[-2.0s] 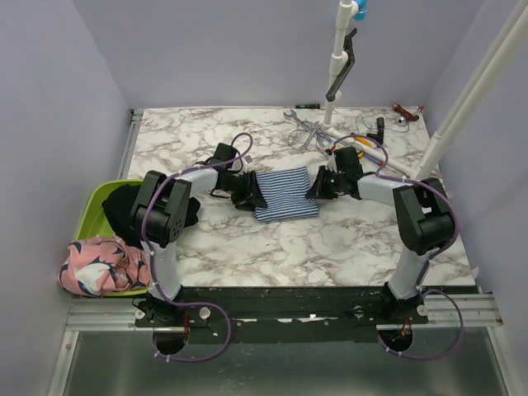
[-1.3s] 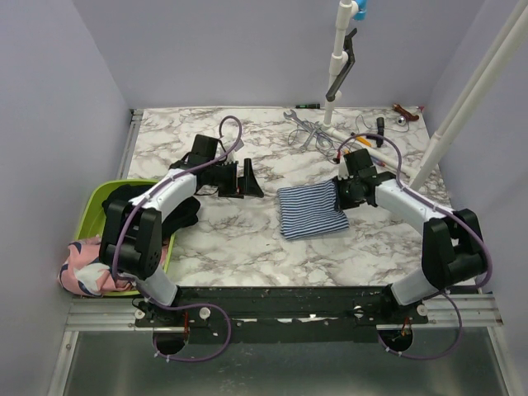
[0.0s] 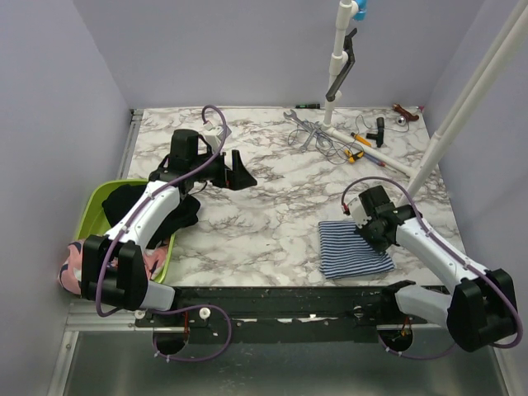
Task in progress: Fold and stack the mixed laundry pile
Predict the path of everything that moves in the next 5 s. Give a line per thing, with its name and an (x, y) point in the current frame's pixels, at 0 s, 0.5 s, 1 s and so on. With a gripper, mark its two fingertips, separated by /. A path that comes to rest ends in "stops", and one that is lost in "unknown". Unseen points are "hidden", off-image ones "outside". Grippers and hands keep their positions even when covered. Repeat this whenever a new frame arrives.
blue and white striped cloth: (353, 249) (378, 254) (401, 259) (418, 261) (422, 261) (427, 262) stops
white pipe rack: (412, 107) (412, 107) (413, 107) (414, 105) (415, 105) (415, 104) (415, 104) (415, 104) (419, 97) stops
robot's left gripper: (239, 177)/(257, 181) (239, 176)/(256, 181) (237, 175)/(254, 179) (235, 175)/(252, 178) (235, 175)/(252, 178) (235, 175)/(252, 177) (235, 175)/(252, 177) (235, 175)/(252, 178) (229, 175)/(247, 179) (223, 172)/(242, 178) (180, 168)/(204, 181)
robot's right gripper: (379, 248)/(379, 248) (404, 257)/(404, 257) (430, 256)/(430, 256) (448, 259)/(448, 259) (451, 263)/(467, 255) (442, 256)/(468, 239) (426, 255)/(451, 235) (398, 227)/(422, 207) (407, 196)/(432, 182) (397, 178)/(423, 165) (353, 160)/(379, 154)

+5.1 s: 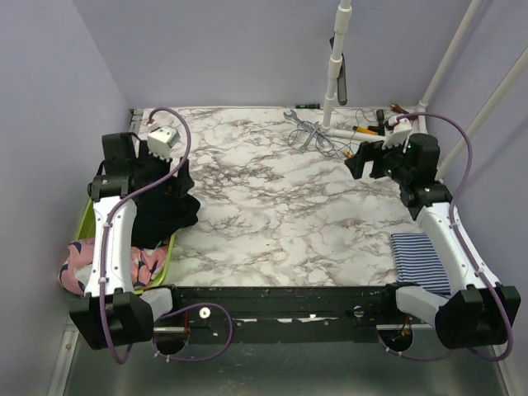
pink shark-print shorts: (111, 264) (111, 264) (111, 264) (113, 250) (189, 187) (244, 217) (245, 221) (243, 221) (243, 209) (256, 175) (267, 195)
robot's left gripper: (170, 170)/(195, 183) (101, 211)/(136, 218) (87, 259)/(119, 262) (66, 233)/(67, 233) (198, 150)/(199, 151) (259, 169)/(266, 190) (231, 174)/(245, 199) (211, 238)/(224, 261) (218, 227)/(218, 228) (195, 128)/(195, 128) (195, 124)/(214, 146)
robot's right gripper: (345, 161)/(370, 155) (299, 202)/(318, 192) (292, 216)/(312, 205) (289, 215)/(309, 203) (295, 196)/(318, 187) (309, 197)/(335, 191) (294, 215)/(312, 207) (268, 231)/(281, 225) (283, 202)/(283, 202) (358, 116)/(358, 116) (356, 148)/(356, 148)

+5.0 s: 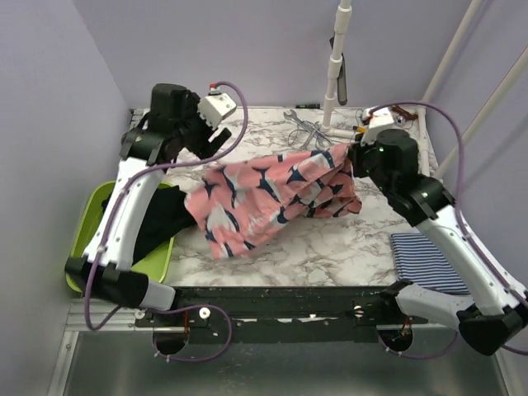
pink shark-print shorts: (268, 196) (276, 211) (278, 215) (278, 213) (279, 157) (251, 126) (246, 153) (278, 187) (286, 195) stops
robot's left gripper: (197, 124)/(217, 146) (241, 219)/(245, 246) (251, 277)/(245, 302) (250, 278)/(250, 279) (192, 145)/(192, 146) (111, 72)/(112, 72) (102, 73)/(103, 74) (216, 103)/(216, 104) (209, 89)/(230, 110) (232, 166)/(246, 194) (235, 220)/(241, 236)
robot's right gripper: (352, 152)/(352, 152) (342, 170)/(342, 170) (340, 172)/(340, 172) (341, 173)/(341, 173) (360, 124)/(360, 124) (365, 95)/(365, 95) (359, 117)/(359, 117) (362, 166)/(362, 166) (346, 151)/(368, 152) (347, 184)/(370, 189) (339, 223)/(353, 228)

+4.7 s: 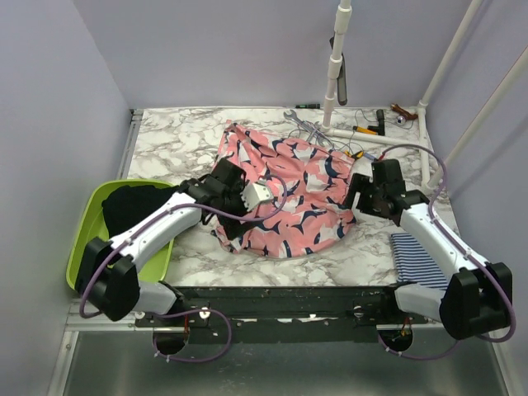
pink shark-print shorts: (285, 195) (285, 194) (272, 186) (271, 185) (272, 183) (273, 182) (276, 177) (271, 179) stops
robot's left gripper: (233, 208)/(244, 234) (232, 221)/(232, 221) (204, 157)/(204, 158) (194, 131)/(211, 146) (223, 195)/(231, 220) (226, 218)/(228, 228) (221, 195)/(221, 196) (208, 169)/(214, 181) (207, 194)/(213, 209) (209, 205)/(211, 211) (206, 209)/(206, 209)
robot's right gripper: (344, 204)/(367, 210) (344, 223)/(345, 223) (349, 205)/(349, 205) (342, 199)/(342, 199) (339, 196)/(340, 196) (340, 194)/(340, 194) (346, 193)/(347, 193) (346, 191)/(346, 191) (346, 192)/(346, 192) (346, 193)/(346, 193) (348, 197)/(349, 197)

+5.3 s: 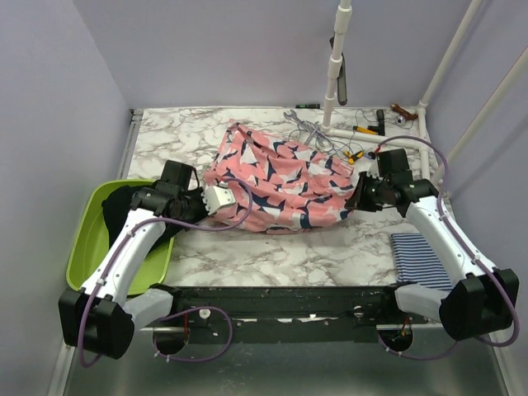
pink shark-print shorts: (277, 183) (279, 202) (280, 218) (280, 212) (280, 207) (280, 203) (279, 202) (279, 202) (278, 201) (275, 199) (279, 194)
robot's left gripper: (203, 219)/(203, 220) (194, 258)/(194, 258) (190, 260)/(192, 271) (200, 226)/(204, 242) (209, 256)/(210, 272) (218, 237)/(221, 259) (209, 258)/(210, 281) (216, 260)/(216, 262) (202, 235)/(202, 236) (197, 185)/(198, 186) (239, 129)/(239, 129)
robot's right gripper: (347, 207)/(348, 207) (350, 246)/(350, 247) (350, 236)/(365, 242) (343, 210)/(347, 212) (343, 180)/(348, 182) (333, 167)/(346, 164) (330, 241)/(332, 221) (337, 254)/(337, 248) (338, 253)/(338, 253) (337, 234)/(337, 234) (354, 196)/(354, 196)

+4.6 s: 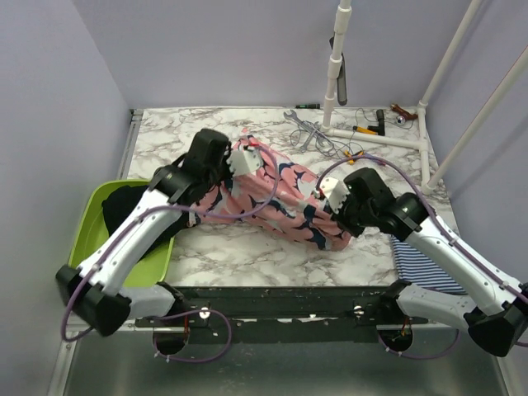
pink shark-print shorts: (274, 198) (281, 192) (282, 188) (282, 188) (287, 185) (288, 186) (282, 189) (280, 188) (288, 187) (302, 185) (309, 185)
robot's left gripper: (209, 160)/(209, 161) (243, 124)/(244, 125) (233, 113)/(238, 133) (219, 139)/(228, 155) (215, 188)/(221, 203) (206, 211)/(213, 228) (250, 175)/(261, 191) (270, 200)/(281, 211) (222, 174)/(242, 179) (222, 195)/(241, 199) (238, 203)/(253, 205)
robot's right gripper: (341, 224)/(341, 224) (350, 196)/(350, 196) (349, 197)/(366, 192) (328, 193)/(339, 193) (340, 206)/(348, 209) (340, 186)/(359, 190) (343, 202)/(362, 214) (338, 206)/(340, 207) (354, 197)/(354, 197) (378, 184)/(378, 184) (357, 171)/(357, 171)

